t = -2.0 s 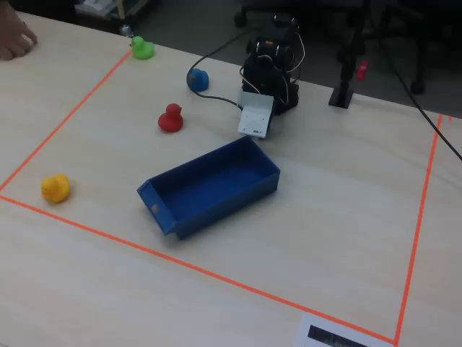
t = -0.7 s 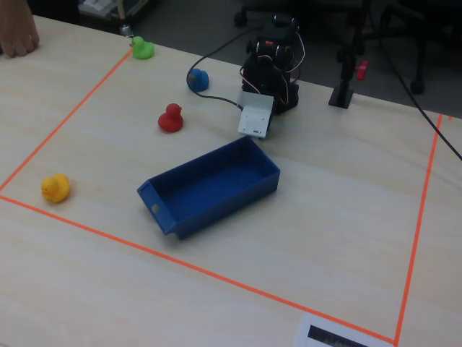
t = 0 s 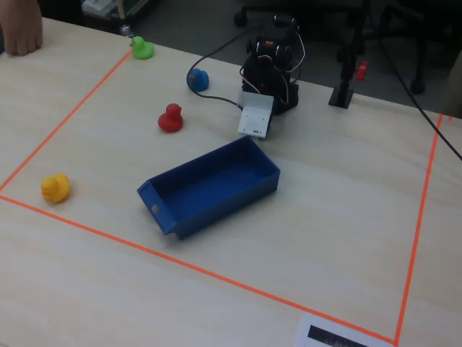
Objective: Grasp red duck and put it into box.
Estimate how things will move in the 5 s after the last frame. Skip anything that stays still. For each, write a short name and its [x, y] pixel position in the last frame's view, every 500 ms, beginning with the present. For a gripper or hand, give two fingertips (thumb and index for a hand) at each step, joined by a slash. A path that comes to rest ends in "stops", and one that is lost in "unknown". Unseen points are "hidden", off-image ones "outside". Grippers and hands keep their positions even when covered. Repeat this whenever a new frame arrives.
human hand: [5, 48]/[13, 54] [5, 48]/[13, 54] [5, 48]/[14, 53] [8, 48]/[20, 47] [7, 49]/[20, 46] [5, 51]/[17, 49] [3, 52]/[13, 53] [1, 49]/[8, 46] outside outside outside
gripper: [252, 139]/[256, 139] [252, 139]/[256, 139] [252, 139]/[256, 139] [252, 139]/[256, 139] [252, 138]/[253, 139] [242, 125]/[242, 125] [173, 89]/[177, 92] [138, 84]/[143, 96] [158, 104]/[165, 116] [168, 108]/[175, 119] [170, 108]/[172, 112]

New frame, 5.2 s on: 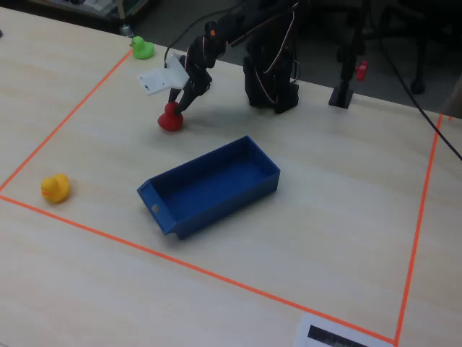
red rubber duck: [170, 118] [161, 101] [192, 132] [208, 170] [207, 192] [208, 196] stops
gripper: [170, 108]/[172, 112] [163, 93]/[164, 96] [201, 116]/[205, 119] [199, 164]/[204, 166] [200, 186]/[205, 189] [191, 179]/[206, 187] [203, 127]/[204, 127] [253, 122]/[253, 122] [251, 134]/[251, 134] stops

